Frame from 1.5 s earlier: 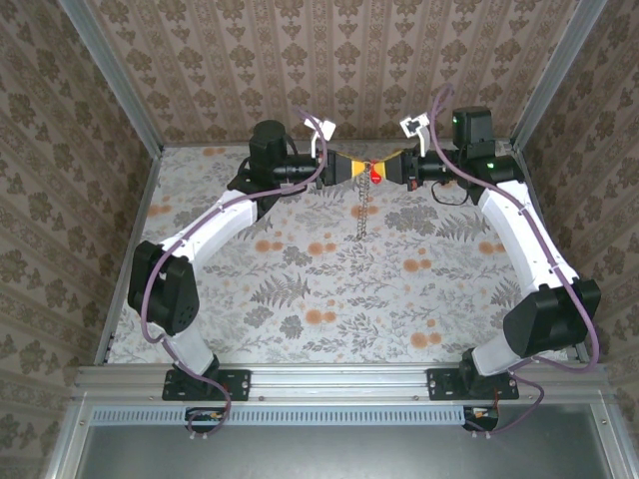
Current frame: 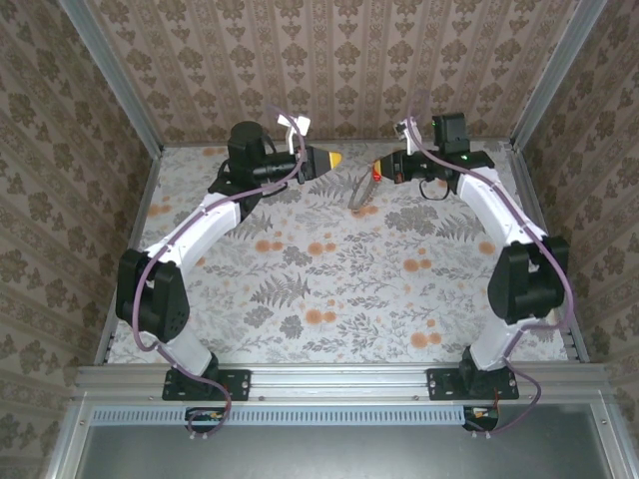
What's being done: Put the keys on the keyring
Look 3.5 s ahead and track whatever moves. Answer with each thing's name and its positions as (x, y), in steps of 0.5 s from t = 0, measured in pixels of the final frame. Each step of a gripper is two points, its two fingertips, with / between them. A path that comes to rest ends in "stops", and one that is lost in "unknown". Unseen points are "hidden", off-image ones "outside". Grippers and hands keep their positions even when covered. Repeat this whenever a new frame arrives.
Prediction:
large metal keyring plate: (362, 190) (348, 203) (333, 216) (337, 224) (340, 233) (341, 238) stops
key with red tag: (375, 175) (370, 197) (364, 220) (365, 237) (365, 254) (365, 264) stops
robot's left gripper: (340, 158)/(340, 158) (329, 155)/(329, 155) (332, 160)/(332, 160) (334, 162)/(334, 162) (333, 161)/(334, 162) (318, 157)/(332, 164) (230, 184)/(265, 189) (181, 240)/(217, 235)
robot's right gripper: (376, 166)/(377, 166) (358, 168)/(358, 168) (365, 213)/(365, 214) (363, 240)/(364, 241) (364, 255)/(375, 257) (382, 220)/(405, 224) (435, 196)/(470, 205) (449, 220)/(484, 231)

